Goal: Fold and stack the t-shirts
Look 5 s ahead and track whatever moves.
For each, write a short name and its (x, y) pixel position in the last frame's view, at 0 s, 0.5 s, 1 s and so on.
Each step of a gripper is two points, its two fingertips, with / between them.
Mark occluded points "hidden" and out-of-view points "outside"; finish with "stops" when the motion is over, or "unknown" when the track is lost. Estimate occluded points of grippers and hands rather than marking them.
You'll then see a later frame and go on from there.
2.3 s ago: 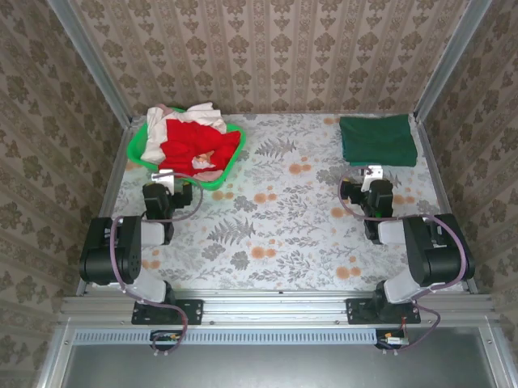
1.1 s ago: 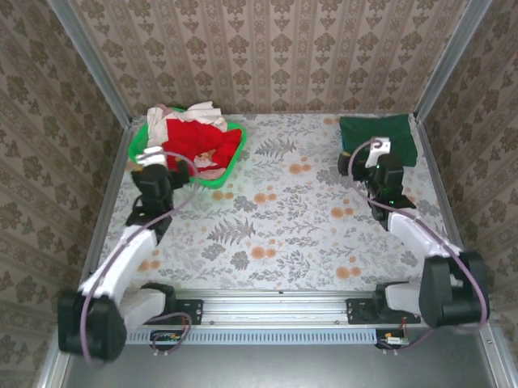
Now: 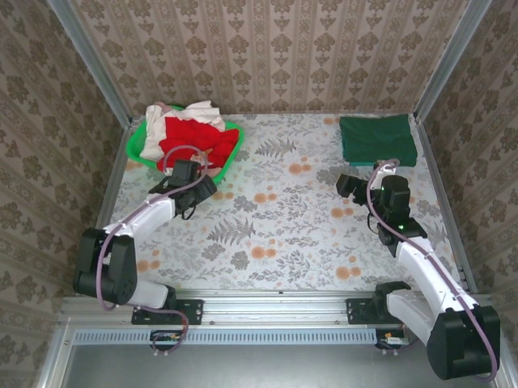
red t-shirt with bear print: (195, 145) (191, 152) (186, 159) (183, 165) (180, 166) (176, 162) (146, 164) (132, 160) (131, 153) (130, 148) (130, 148)
green plastic basket: (185, 145) (183, 152) (180, 159) (178, 164) (177, 165) (175, 162) (148, 161) (136, 156) (135, 148) (134, 143) (134, 143)
robot's left gripper: (191, 198)/(209, 187) (193, 190)/(208, 178) (177, 197)/(182, 193) (150, 198)/(165, 189) (220, 161)/(238, 157) (222, 166)/(228, 164) (180, 181)/(185, 181) (171, 174)/(175, 175) (167, 169)/(170, 170) (162, 164)/(175, 167) (140, 140)/(170, 140)
robot's right gripper: (343, 176)/(368, 181) (339, 178)/(364, 183) (339, 178)/(363, 184) (337, 179)/(362, 185) (338, 181)/(363, 187) (338, 184)/(363, 189) (336, 188)/(361, 194) stops

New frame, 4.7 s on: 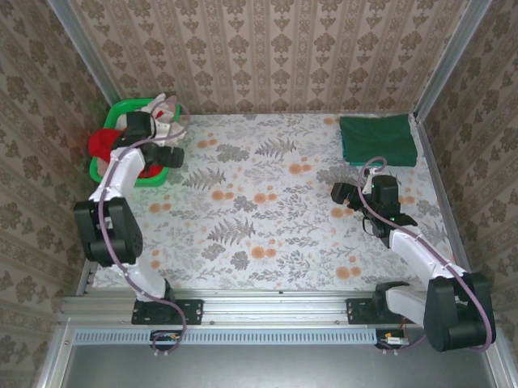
red t-shirt with bear print: (130, 148) (130, 148) (130, 148) (130, 146) (160, 142) (246, 144) (284, 170) (271, 185) (273, 187) (273, 186) (270, 180)
robot's left gripper: (153, 154)/(178, 158) (135, 143)/(156, 138) (140, 145)/(150, 137) (147, 136)/(147, 136) (158, 75)/(158, 75) (254, 48)/(254, 48) (180, 103)/(198, 101) (188, 155)/(216, 155) (222, 158)/(239, 159) (222, 157)/(227, 158) (210, 145)/(210, 145)
robot's right gripper: (337, 187)/(361, 193) (336, 187)/(361, 194) (337, 188)/(361, 194) (337, 188)/(361, 194) (326, 173)/(350, 177) (326, 163)/(349, 163) (331, 173)/(355, 174) (280, 235)/(300, 229) (288, 244)/(307, 239) (298, 240)/(312, 236) (310, 228)/(310, 227)

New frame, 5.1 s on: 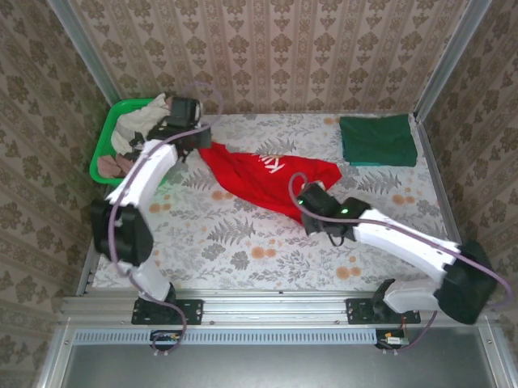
red t-shirt with bear print: (270, 179) (255, 176) (262, 190) (269, 191) (270, 194) (271, 195) (271, 195) (271, 195) (271, 194) (271, 194) (270, 188)
folded dark green shirt stack: (378, 141) (378, 141) (378, 141) (378, 141) (378, 141) (382, 140) (392, 140) (399, 140) stops
robot's left gripper: (201, 136)/(201, 136) (99, 99)/(99, 99) (140, 77)/(141, 77) (183, 103)/(206, 102) (172, 162)/(202, 159) (191, 202)/(215, 198) (197, 200)/(221, 196) (197, 197)/(221, 193) (180, 233)/(208, 227) (189, 260)/(204, 256) (207, 216)/(207, 216)
robot's right gripper: (314, 216)/(314, 216) (360, 157)/(360, 157) (369, 117)/(370, 117) (332, 129)/(345, 125) (320, 167)/(343, 163) (338, 143)/(358, 144) (368, 145)/(385, 147) (381, 143)/(402, 145) (351, 175)/(375, 178) (357, 217)/(377, 226) (360, 211)/(361, 212)

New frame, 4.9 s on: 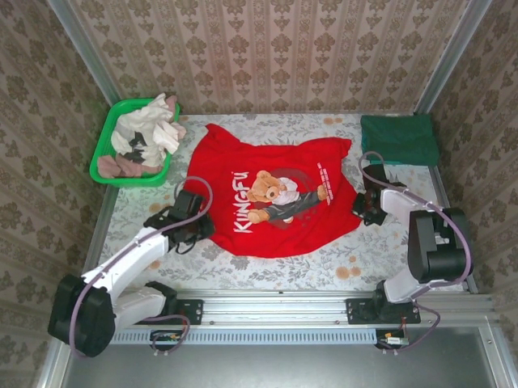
red t-shirt with bear print: (270, 193) (267, 168) (257, 183) (261, 188) (261, 188) (262, 188) (269, 169) (272, 121) (275, 159) (279, 190) (282, 196)
robot's left gripper: (208, 229)/(210, 228) (183, 149)/(183, 149) (190, 167)/(204, 164) (209, 219)/(228, 219) (221, 260)/(237, 260) (227, 253)/(227, 253) (205, 158)/(205, 158) (177, 27)/(177, 27) (167, 129)/(168, 129) (185, 223)/(199, 220) (221, 184)/(233, 182)
robot's right gripper: (360, 214)/(363, 216) (373, 149)/(374, 149) (366, 162)/(366, 163) (368, 181)/(369, 181) (367, 191)/(367, 192) (364, 193)/(365, 193) (345, 156)/(345, 156) (356, 40)/(356, 40) (358, 124)/(358, 124) (364, 209)/(373, 211) (320, 192)/(339, 194)

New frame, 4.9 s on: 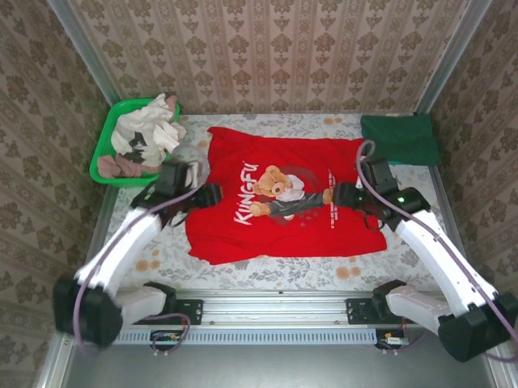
red t-shirt with bear print: (282, 196) (281, 196) (270, 195) (270, 195) (270, 195) (270, 195) (270, 195) (270, 192) (272, 186) stops
robot's left gripper: (204, 196)/(218, 193) (219, 176)/(229, 174) (198, 171)/(208, 168) (207, 146)/(218, 143) (226, 139)/(234, 137) (200, 133)/(224, 128) (139, 203)/(166, 189) (129, 208)/(155, 191) (152, 209)/(177, 196) (198, 220)/(218, 214) (185, 199)/(199, 192)
robot's right gripper: (338, 194)/(358, 197) (299, 212)/(317, 213) (292, 212)/(310, 211) (294, 175)/(312, 175) (294, 187)/(310, 187) (251, 221)/(265, 207) (220, 264)/(220, 250) (217, 236)/(218, 236) (245, 196)/(254, 188) (273, 192)/(284, 187) (309, 206)/(320, 202)

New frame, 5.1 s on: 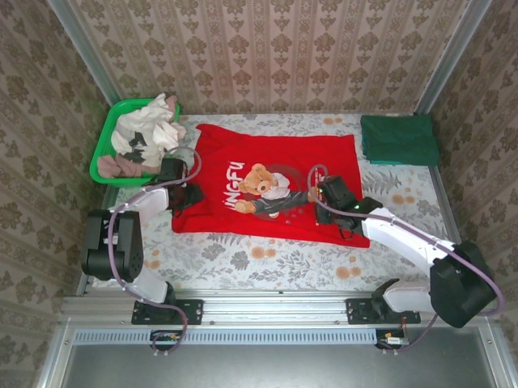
red t-shirt with bear print: (272, 186) (272, 186) (272, 185) (270, 179) (271, 177) stops
robot's left gripper: (188, 201)/(199, 196) (192, 192)/(192, 192) (188, 183)/(188, 183) (183, 162)/(183, 162) (199, 151)/(199, 151) (204, 142)/(204, 142) (206, 145)/(206, 145) (206, 147)/(206, 147) (203, 147)/(204, 147) (198, 149)/(211, 147) (192, 190)/(211, 188)
robot's right gripper: (320, 210)/(332, 208) (347, 234)/(366, 241) (357, 240)/(363, 244) (363, 210)/(363, 211) (355, 196)/(356, 197) (353, 188)/(363, 192) (330, 198)/(339, 199) (336, 187)/(347, 188) (345, 174)/(357, 175) (337, 196)/(347, 197) (342, 181)/(356, 183)

